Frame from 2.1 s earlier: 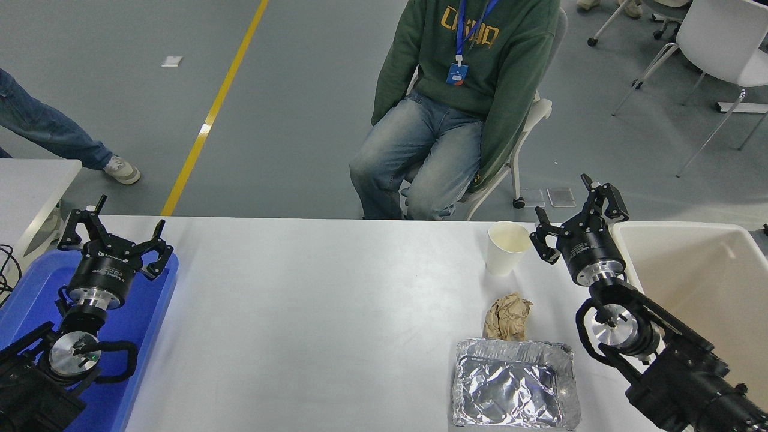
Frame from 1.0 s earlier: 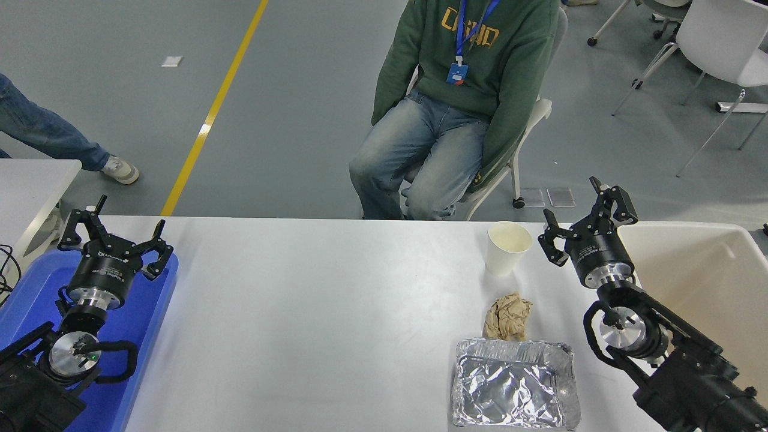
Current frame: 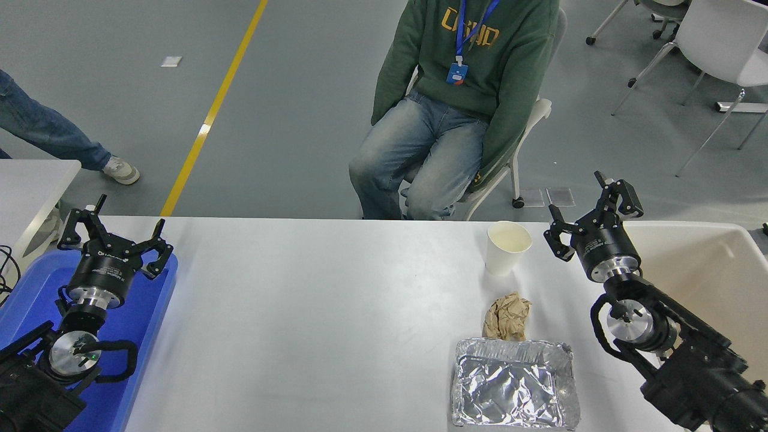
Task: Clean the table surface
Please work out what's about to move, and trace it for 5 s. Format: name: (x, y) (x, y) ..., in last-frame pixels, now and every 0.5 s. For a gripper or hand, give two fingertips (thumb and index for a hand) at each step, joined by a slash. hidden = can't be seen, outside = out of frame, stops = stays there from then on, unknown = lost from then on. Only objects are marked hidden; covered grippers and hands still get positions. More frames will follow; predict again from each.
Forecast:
robot's right gripper: (600, 170)/(557, 200) (606, 159)/(568, 194) (582, 154)/(565, 197) (527, 173)/(537, 210) (501, 197)/(529, 221) (488, 214)/(527, 226) (484, 206)/(526, 214) (488, 208)/(531, 215) (496, 229)/(537, 235) (512, 236)/(537, 239) (510, 238)/(537, 242)

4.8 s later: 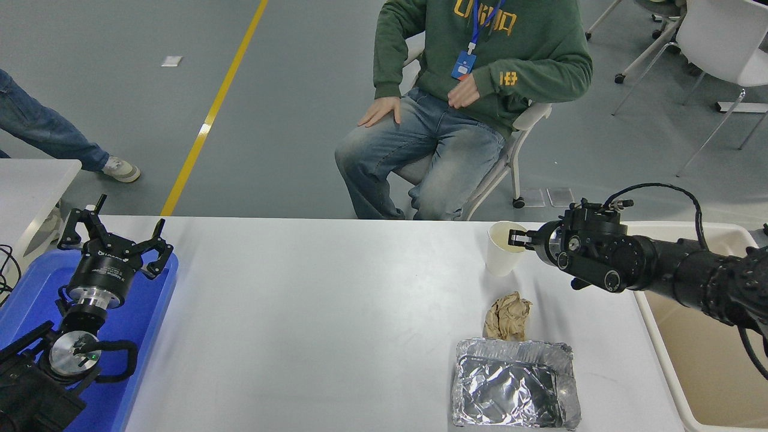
white paper cup: (508, 248) (506, 248) (511, 251) (511, 245) (523, 229) (555, 219) (617, 222) (685, 238) (728, 261) (744, 279) (746, 292)
seated person's left hand (as seen): (398, 122)/(366, 126) (396, 137)/(374, 139) (397, 137)/(376, 139) (398, 136)/(377, 137) (395, 136)/(373, 138) (387, 134)/(364, 137) (382, 136)/(360, 138) (439, 133)/(425, 139) (513, 101)/(507, 110) (532, 77)/(527, 86) (530, 81)/(527, 91)
robot's right gripper: (512, 237)/(538, 240) (514, 241)/(530, 243) (522, 243)/(522, 243) (523, 238)/(523, 238) (534, 221)/(534, 221) (568, 210)/(568, 210) (625, 205)/(625, 205) (699, 228)/(699, 228) (754, 257)/(754, 257) outside outside

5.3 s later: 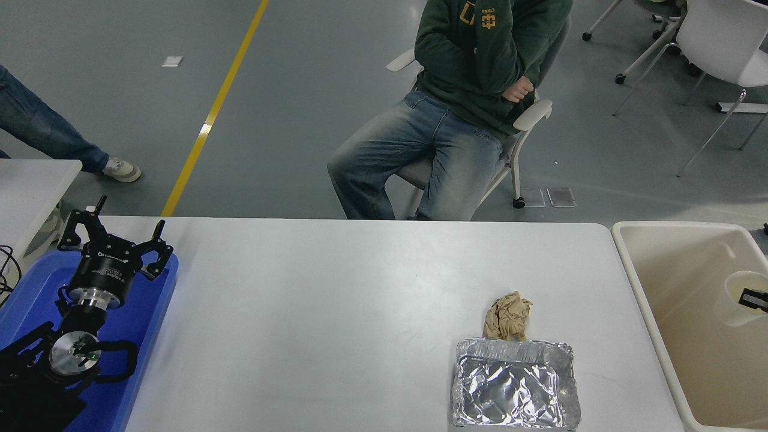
white paper cup: (743, 299) (710, 329) (669, 367) (667, 365) (667, 365) (667, 365) (667, 365) hidden hidden hidden hidden
standing person's hand: outside outside outside outside outside outside (34, 11)/(35, 22) (38, 18)/(39, 29) (43, 18)/(44, 28) stops
robot's right gripper: (767, 296)/(767, 296) (741, 288)/outside (747, 286)/outside (751, 281)/outside (734, 263)/outside (681, 222)/(676, 265) (665, 194)/(634, 234) (646, 189)/(603, 223) (646, 203)/(607, 235) (626, 205)/(594, 238) (618, 206)/(588, 239)

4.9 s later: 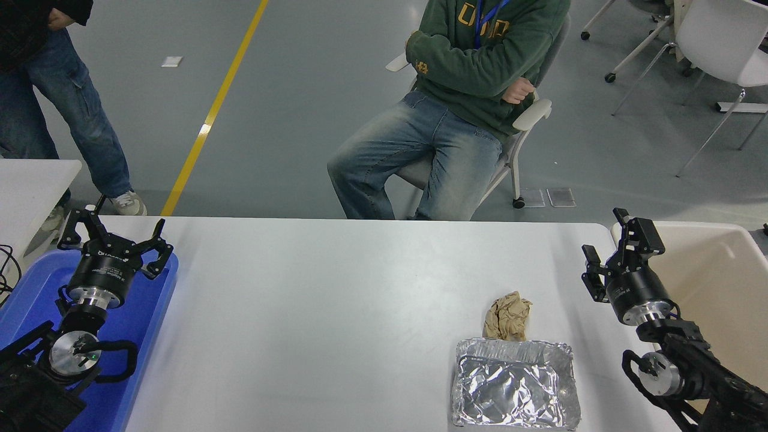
robot's right gripper: (619, 206)/(589, 239) (613, 206)/(584, 239) (602, 203)/(575, 237) (582, 206)/(566, 246) (571, 252)/(585, 291) (568, 318)/(605, 334) (563, 382)/(603, 386) (552, 382)/(590, 385) (541, 377)/(577, 380) (545, 387)/(566, 387) (552, 387)/(558, 386)

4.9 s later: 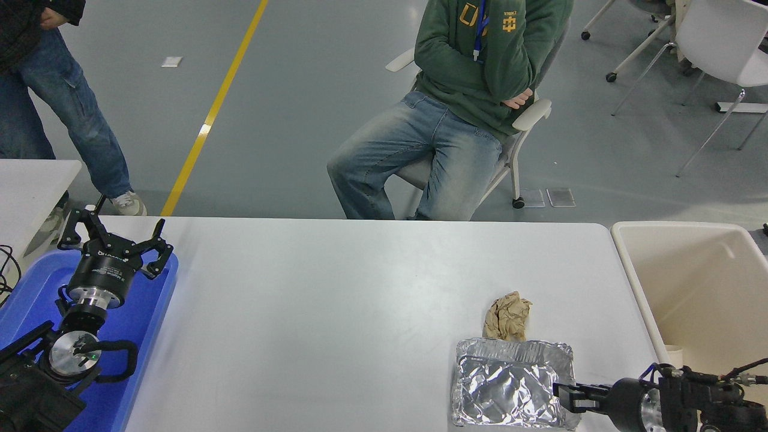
aluminum foil tray: (515, 384) (520, 393) (536, 384) (556, 375) (586, 349) (609, 314) (634, 276) (670, 241) (693, 237) (721, 259) (735, 287)
robot's right gripper: (551, 387)/(559, 387) (556, 388)/(556, 388) (571, 372)/(571, 372) (590, 364)/(590, 364) (622, 337)/(622, 337) (648, 311)/(648, 311) (676, 280)/(676, 280) (716, 254)/(716, 254) (731, 264)/(731, 264) (766, 294)/(766, 294) (767, 326)/(767, 326)

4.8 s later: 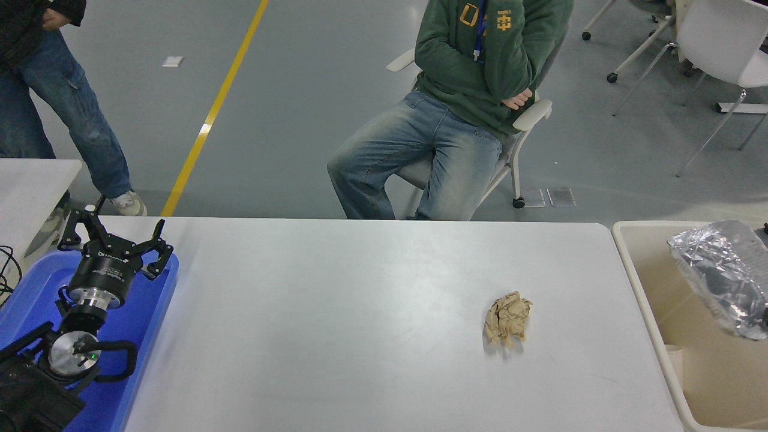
aluminum foil tray: (732, 280) (740, 300) (743, 313) (740, 316) hidden hidden hidden hidden hidden hidden hidden
robot's right gripper: (767, 317)/(767, 317) outside outside outside (762, 329)/outside (761, 324)/outside (737, 296)/(721, 340) (713, 235)/(673, 271) (679, 212)/(632, 245) (642, 214)/(599, 246) (629, 213)/(590, 244)

